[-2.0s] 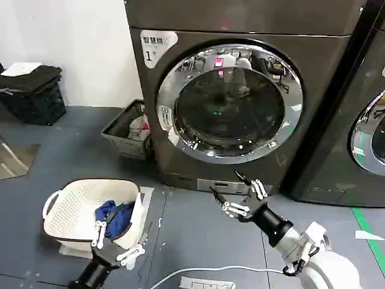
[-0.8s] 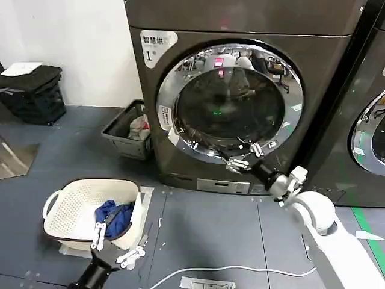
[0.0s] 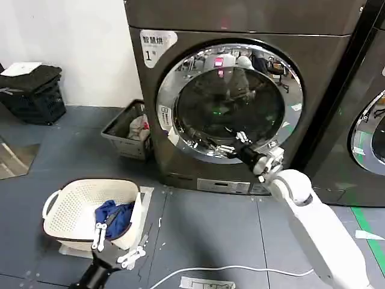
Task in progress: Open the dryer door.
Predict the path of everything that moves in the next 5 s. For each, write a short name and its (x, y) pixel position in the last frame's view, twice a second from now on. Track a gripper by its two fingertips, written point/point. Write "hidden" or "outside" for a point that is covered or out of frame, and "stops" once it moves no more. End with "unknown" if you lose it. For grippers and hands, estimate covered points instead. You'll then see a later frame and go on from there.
round chrome-rimmed dryer door: (230, 104) (230, 104) (230, 104) (230, 104) (230, 104) (230, 104) (230, 104) (230, 104) (229, 108) (228, 113) (228, 119)
left gripper: (122, 208)/(152, 223) (122, 208)/(152, 223) (121, 208)/(151, 223) (121, 207)/(151, 222) (121, 207)/(150, 222) (121, 208)/(150, 223) (121, 209)/(150, 224) (121, 209)/(150, 224) (121, 209)/(150, 224) (116, 204)/(145, 218) (98, 186)/(126, 197)
right gripper: (207, 138)/(225, 127) (196, 134)/(215, 123) (187, 132)/(206, 121) (178, 130)/(196, 119) (169, 129)/(187, 117) (164, 129)/(182, 118) (161, 129)/(178, 117) (160, 132)/(177, 119) (158, 141)/(174, 125) (160, 155)/(173, 133) (161, 170)/(173, 143)

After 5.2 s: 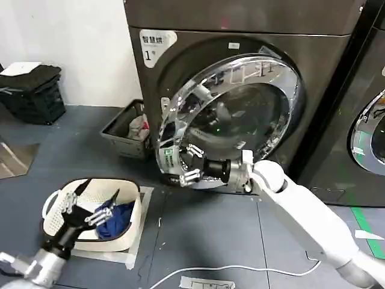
round chrome-rimmed dryer door: (227, 122) (232, 132) (243, 142) (250, 147) (253, 150) (269, 158) (305, 173) (336, 179) (356, 176) (368, 164) (368, 155)
left gripper: (91, 178)/(119, 189) (101, 154)/(127, 165) (118, 139)/(141, 157) (158, 137)/(175, 158) (201, 140)/(213, 166) (236, 148)/(246, 183) (267, 156)/(274, 193) (296, 163)/(299, 197) (321, 165)/(330, 197) (343, 158)/(353, 190) (325, 144)/(339, 169)
right gripper: (161, 176)/(173, 148) (182, 203)/(185, 164) (206, 229)/(201, 179) (238, 232)/(231, 189) (272, 236)/(267, 197) (315, 246)/(321, 210) (350, 248)/(369, 219) outside outside outside outside

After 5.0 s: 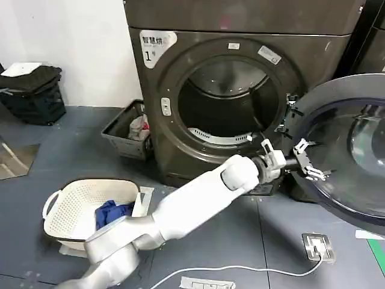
left gripper: (325, 144)/(339, 169) (326, 145)/(340, 170) (326, 146)/(342, 171) (310, 147)/(326, 173) (257, 149)/(273, 174) (177, 156)/(194, 172) (138, 177)/(150, 189) (112, 201)/(116, 209) (106, 211)/(109, 218) (105, 208)/(109, 216) (105, 207)/(109, 214)

